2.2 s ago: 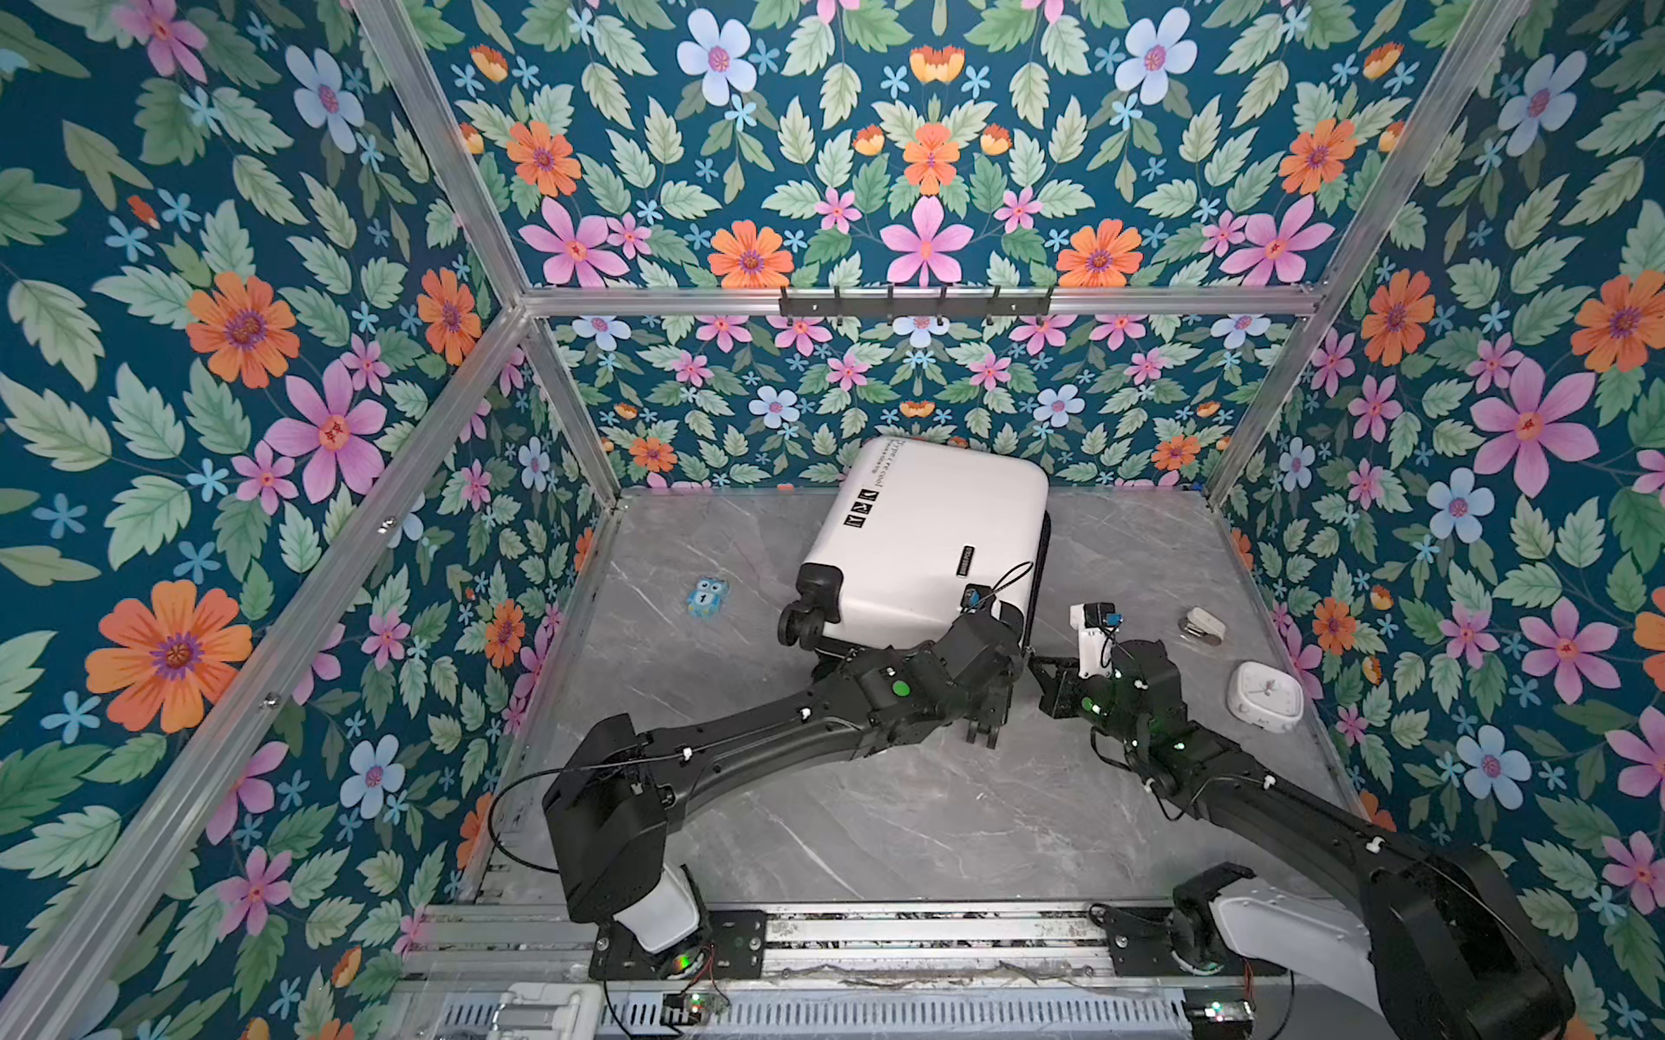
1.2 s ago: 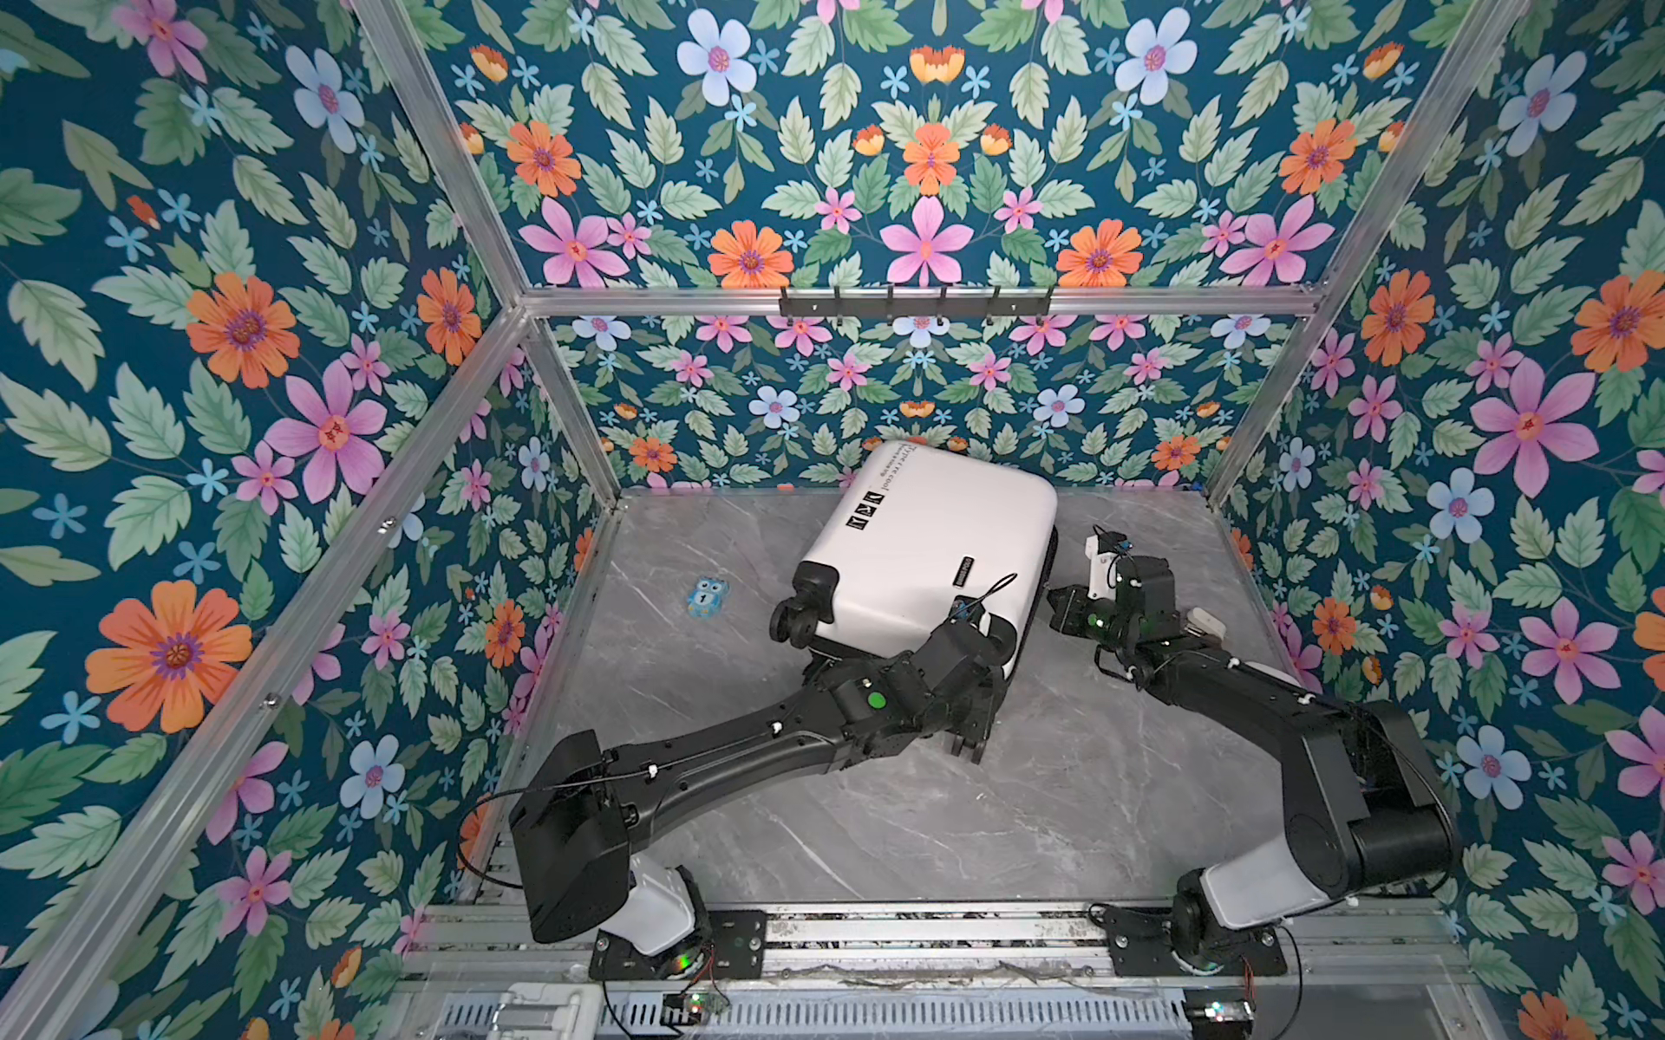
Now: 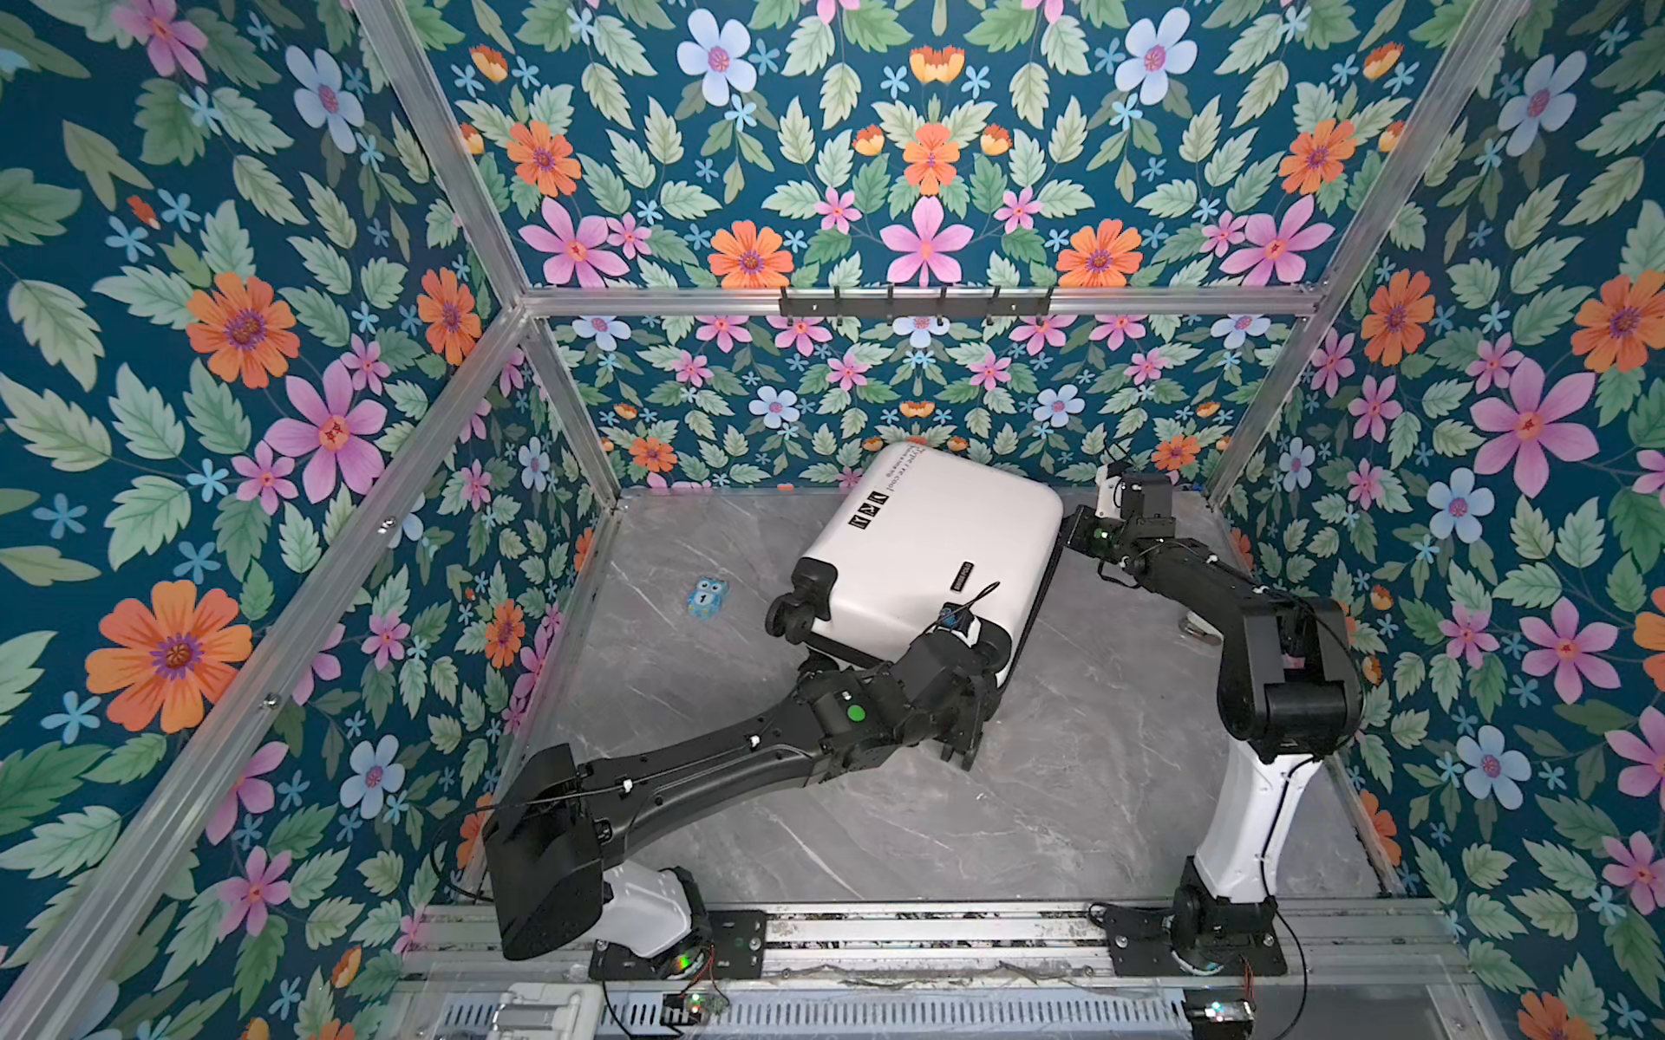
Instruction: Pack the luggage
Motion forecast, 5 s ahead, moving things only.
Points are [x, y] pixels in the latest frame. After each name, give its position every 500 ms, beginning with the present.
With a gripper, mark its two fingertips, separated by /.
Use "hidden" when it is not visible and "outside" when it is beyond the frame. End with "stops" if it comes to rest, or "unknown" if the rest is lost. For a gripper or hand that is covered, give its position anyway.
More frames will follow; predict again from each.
white hard-shell suitcase: [929, 567] [926, 567] [926, 569] [924, 571] [908, 581] [913, 584] [943, 585] [963, 582] [941, 592] [922, 598] [919, 598]
robot's left gripper: [973, 702]/[999, 710] [963, 696]/[1001, 710] [861, 668]/[895, 665] [843, 686]/[870, 677] [804, 678]/[836, 665] [781, 648]/[816, 637] [792, 606]/[827, 602] [820, 540]/[855, 537] [809, 530]/[849, 526] [774, 559]/[817, 555] [775, 675]/[812, 665]
robot's right gripper: [1066, 521]/[1066, 521] [1060, 530]/[1085, 542] [1077, 515]/[1098, 534] [1032, 509]/[1044, 529] [1021, 538]/[1028, 557] [1035, 587]/[1045, 604] [1057, 633]/[1078, 650] [1066, 660]/[1098, 676] [1057, 719]/[1103, 736] [1066, 578]/[1104, 597] [1052, 481]/[1080, 505]

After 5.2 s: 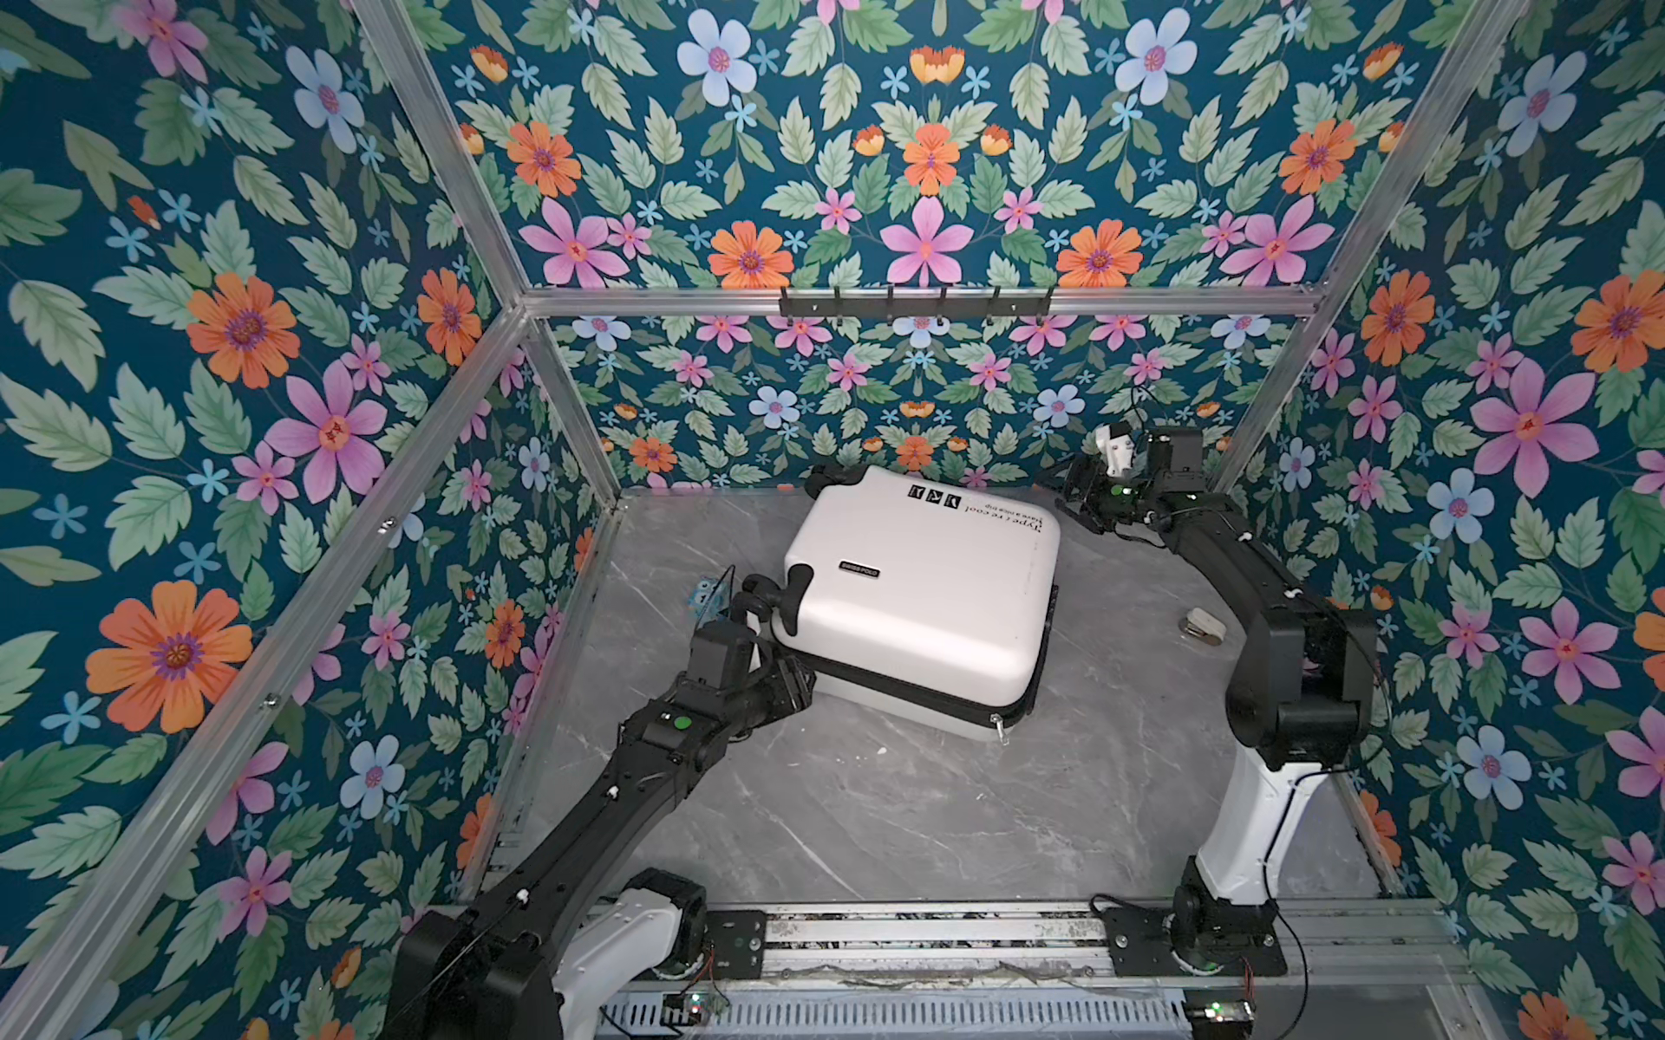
white hard-shell suitcase: [918, 598] [918, 591] [922, 582] [945, 575] [965, 564] [967, 564] [968, 564] [968, 564] [966, 548] [965, 536] [965, 530]
robot's left gripper: [787, 687]/[821, 673] [804, 666]/[835, 650] [805, 646]/[838, 632] [820, 594]/[852, 583] [840, 561]/[870, 551] [817, 598]/[847, 593] [826, 670]/[848, 665] [838, 628]/[852, 622] [846, 612]/[860, 604] [872, 619]/[887, 616] [841, 634]/[854, 634]
robot's right gripper: [1035, 474]/[1057, 496] [1020, 495]/[1034, 513] [1031, 533]/[1046, 546] [1045, 574]/[1065, 586] [1047, 583]/[1074, 598] [1061, 578]/[1096, 596] [1067, 621]/[1103, 642] [1054, 597]/[1084, 621] [1040, 577]/[1074, 601] [1041, 551]/[1076, 573] [1050, 565]/[1087, 583]

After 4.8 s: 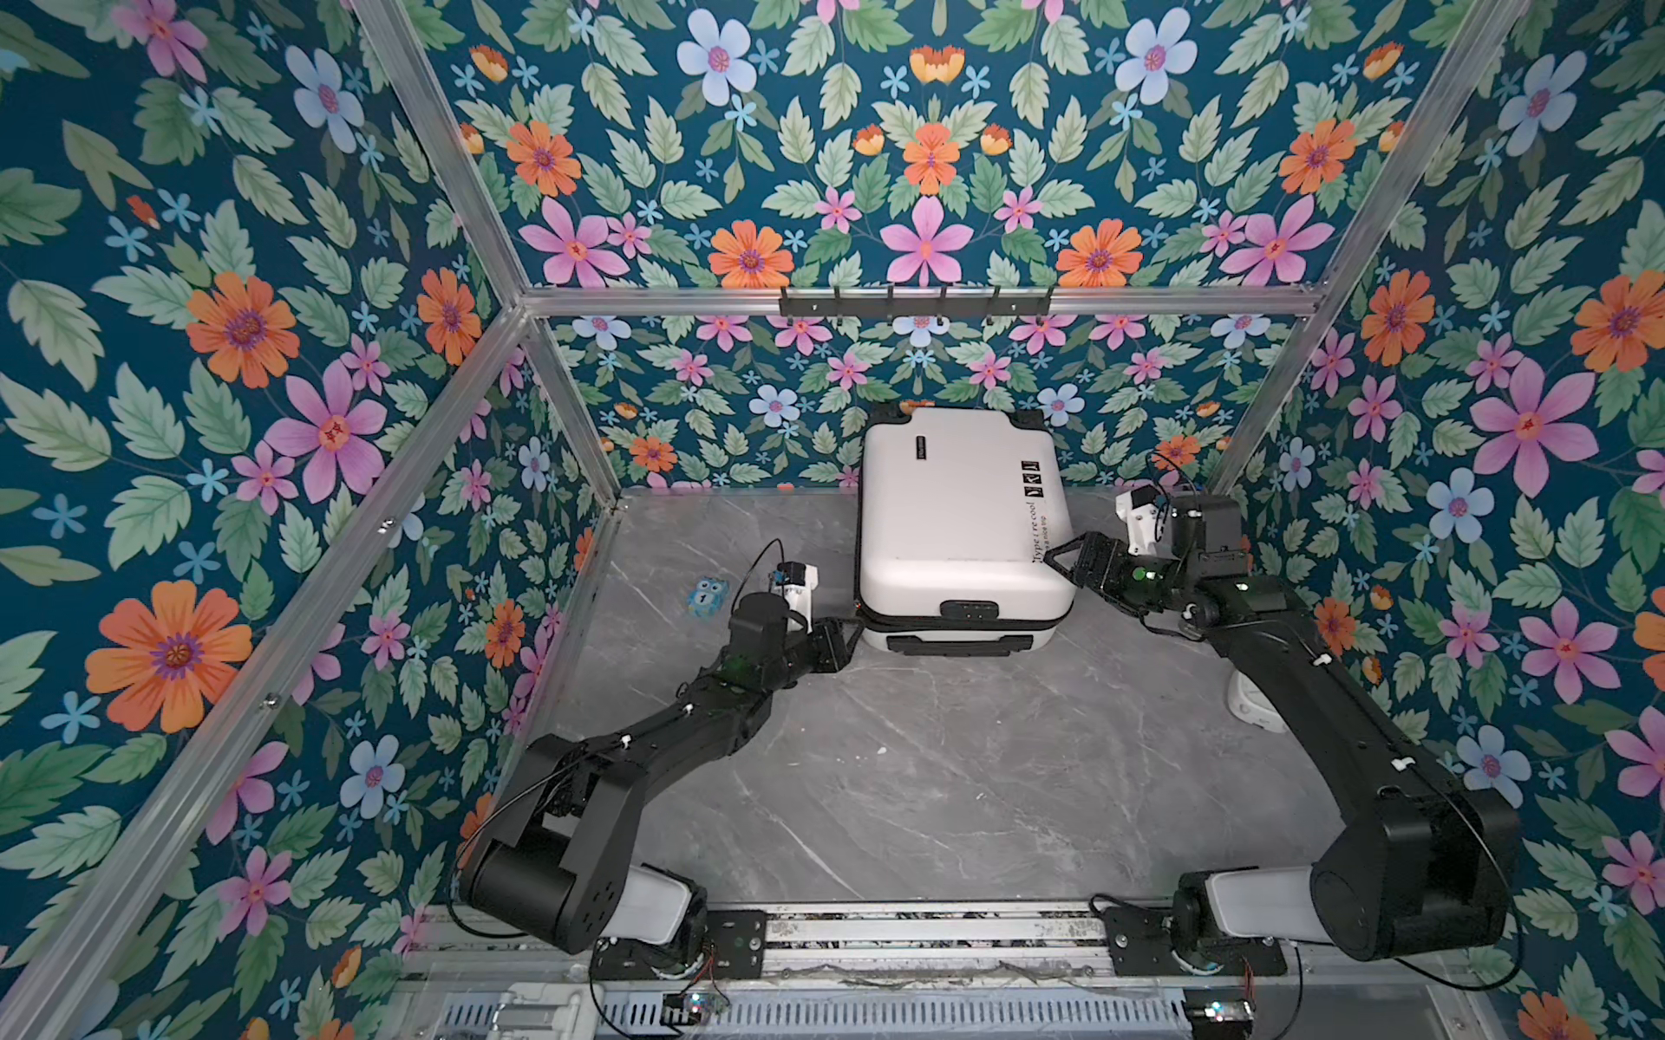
white hard-shell suitcase: [965, 530] [965, 530] [965, 530] [965, 530] [976, 530] [976, 530] [976, 530] [976, 530] [976, 530] [999, 537] [1004, 538]
robot's left gripper: [847, 622]/[866, 621] [850, 630]/[858, 631] [854, 616]/[861, 618] [853, 609]/[863, 614] [862, 615]/[863, 616] [894, 637]/[895, 638] [923, 629]/[925, 630] [829, 585]/[852, 587] [850, 591]/[867, 585] [899, 609]/[917, 607] [895, 653]/[903, 655]
robot's right gripper: [1047, 556]/[1084, 575] [1054, 571]/[1091, 588] [1053, 572]/[1090, 589] [1051, 575]/[1088, 592] [1052, 579]/[1088, 596] [1066, 575]/[1104, 595] [1080, 577]/[1118, 602] [1076, 577]/[1114, 604] [1088, 572]/[1124, 604] [1098, 551]/[1132, 584] [1102, 559]/[1137, 591]

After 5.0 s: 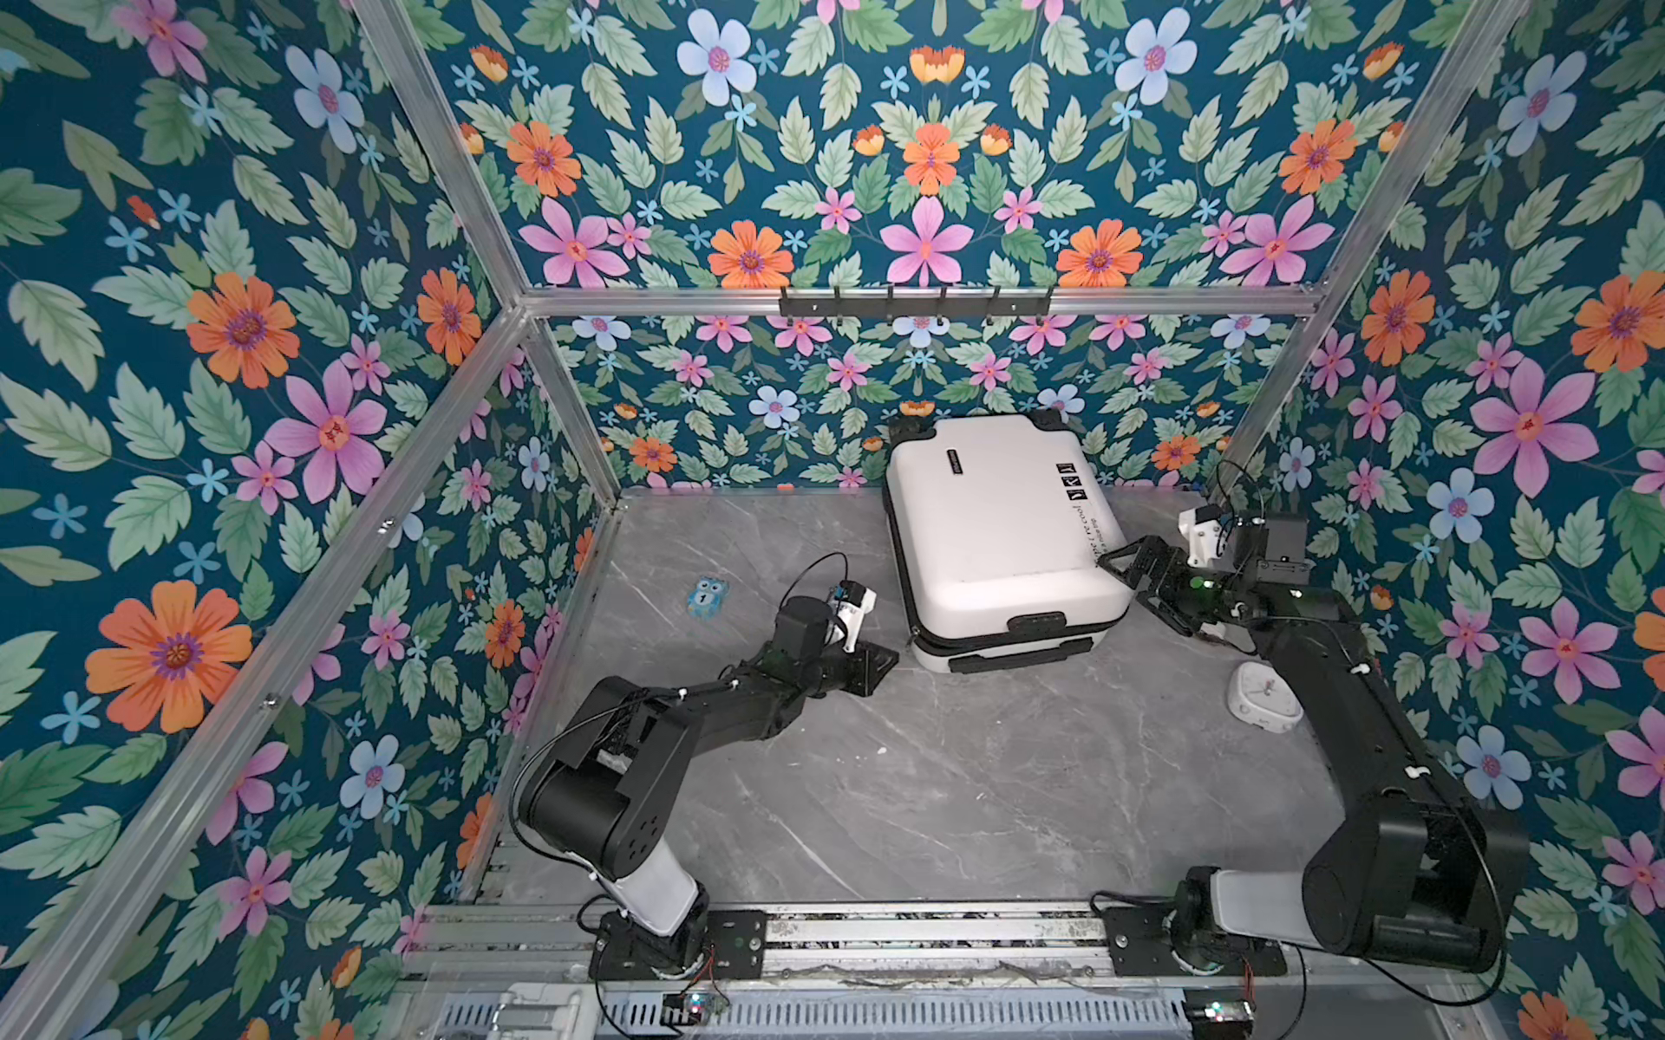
robot's left gripper: [895, 653]/[903, 655] [916, 638]/[926, 644] [928, 639]/[936, 644] [935, 645]/[936, 645] [938, 647]/[938, 647] [936, 648]/[937, 648] [943, 662]/[943, 662] [944, 674]/[944, 674] [921, 662]/[937, 675] [913, 650]/[925, 659] [923, 655]/[931, 662]
robot's right gripper: [1102, 559]/[1137, 591] [1089, 570]/[1123, 601] [1089, 568]/[1123, 598] [1090, 568]/[1124, 599] [1130, 575]/[1161, 615] [1141, 543]/[1156, 586] [1123, 550]/[1140, 590] [1115, 548]/[1133, 588] [1105, 556]/[1123, 596] stops

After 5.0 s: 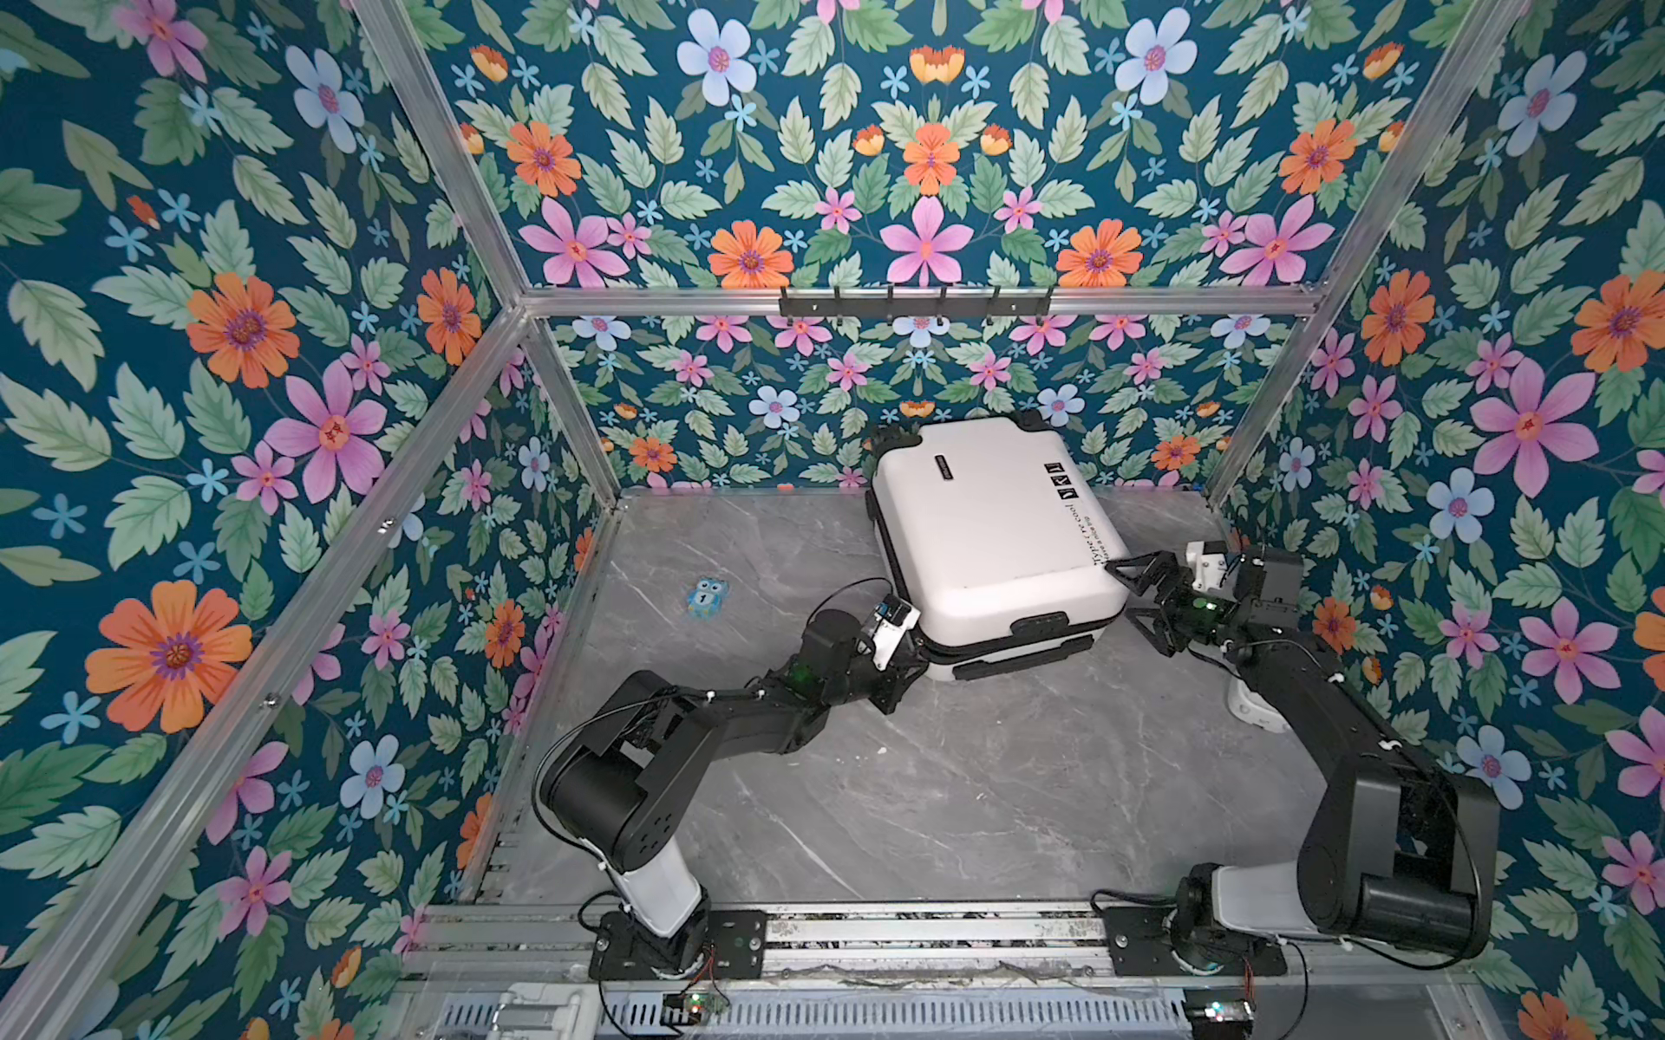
white hard-shell suitcase: [994, 546] [999, 544] [998, 549] [994, 551] [993, 551] [992, 551] [982, 551] [970, 551] [966, 553] [948, 563] [930, 573]
robot's left gripper: [923, 656]/[931, 663] [927, 653]/[927, 654] [947, 679]/[947, 679] [947, 677]/[948, 677] [947, 675]/[947, 675] [948, 675]/[948, 675] [943, 678]/[943, 678] [945, 678]/[945, 678] [957, 685]/[957, 685] [967, 695]/[967, 695] [987, 699]/[987, 699]
robot's right gripper: [1109, 565]/[1127, 606] [1110, 566]/[1128, 607] [1090, 575]/[1109, 615] [1139, 599]/[1155, 637] [1064, 650]/[1071, 667] [1055, 647]/[1059, 662] [1044, 645]/[1044, 646] [1050, 641]/[1051, 646] [1044, 634]/[1045, 639] stops

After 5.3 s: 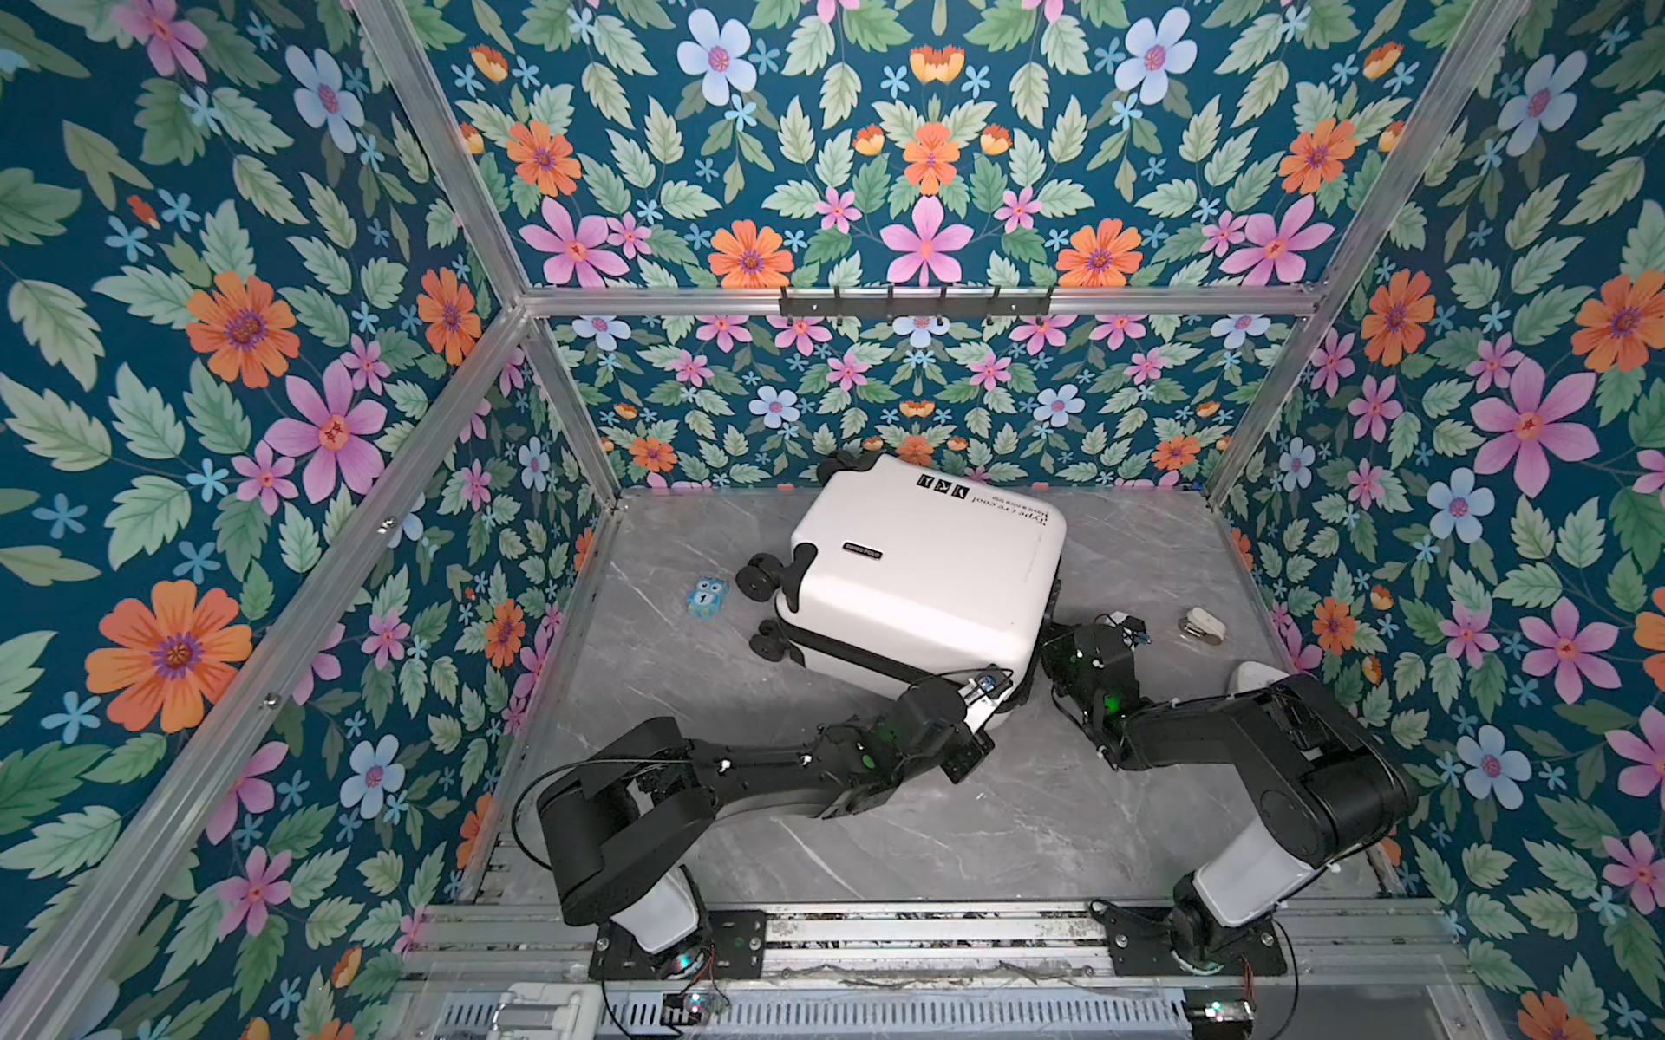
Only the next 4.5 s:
white hard-shell suitcase: [918, 580] [916, 586] [922, 596] [913, 602] [904, 607] [900, 610] stops
robot's left gripper: [999, 716]/[999, 716] [1007, 722]/[1007, 722] [1015, 734]/[1015, 734] [1026, 742]/[1026, 742] [1049, 736]/[1050, 736] [1042, 715]/[1054, 730] [984, 671]/[1022, 703] [817, 618]/[862, 617] [775, 614]/[817, 605] [773, 606]/[814, 597]
robot's right gripper: [1039, 626]/[1041, 630] [1043, 629]/[1044, 633] [1045, 634]/[1046, 639] [1041, 638]/[1042, 643] [1048, 642]/[1049, 646] [1036, 681]/[1036, 682] [1055, 642]/[1081, 678] [1013, 702]/[1046, 706] [990, 715]/[1036, 722] [989, 717]/[1032, 723]

